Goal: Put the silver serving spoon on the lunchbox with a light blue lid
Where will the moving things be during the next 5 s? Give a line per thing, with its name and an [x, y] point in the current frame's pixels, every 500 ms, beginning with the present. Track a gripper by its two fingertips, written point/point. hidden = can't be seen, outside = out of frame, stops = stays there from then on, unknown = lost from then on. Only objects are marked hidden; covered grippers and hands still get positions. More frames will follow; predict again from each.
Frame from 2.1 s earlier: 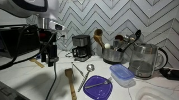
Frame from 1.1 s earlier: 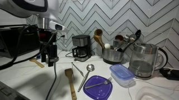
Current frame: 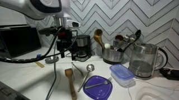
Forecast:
silver serving spoon: [86, 77] [86, 77] [86, 77] [86, 77] [86, 77] [86, 77] [86, 77] [86, 77] [87, 75] [87, 73] [89, 71]
gripper: [74, 60]/[64, 58] [82, 63]/[71, 62] [85, 68]/[74, 65] [90, 69]/[79, 67] [90, 69]/[79, 67] [90, 68]/[79, 66] [91, 70]/[83, 68] [90, 72]/[86, 71] [90, 73]/[86, 72] [89, 73]/[88, 73] [92, 68]/[91, 67]

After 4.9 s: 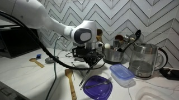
silver serving spoon: [88, 72] [92, 66] [94, 64] [98, 63] [108, 64] [117, 67] [120, 71] [122, 74] [123, 76] stops
gripper: [91, 69]/[90, 68] [97, 61]/[96, 61] [99, 61]/[98, 60] [102, 59]/[100, 59] [110, 60]/[109, 60] [118, 63]/[117, 63] [120, 68]/[118, 68] [121, 69]/[119, 69] [123, 69]/[117, 69] [123, 67]/[110, 65] [117, 58]/[105, 55]

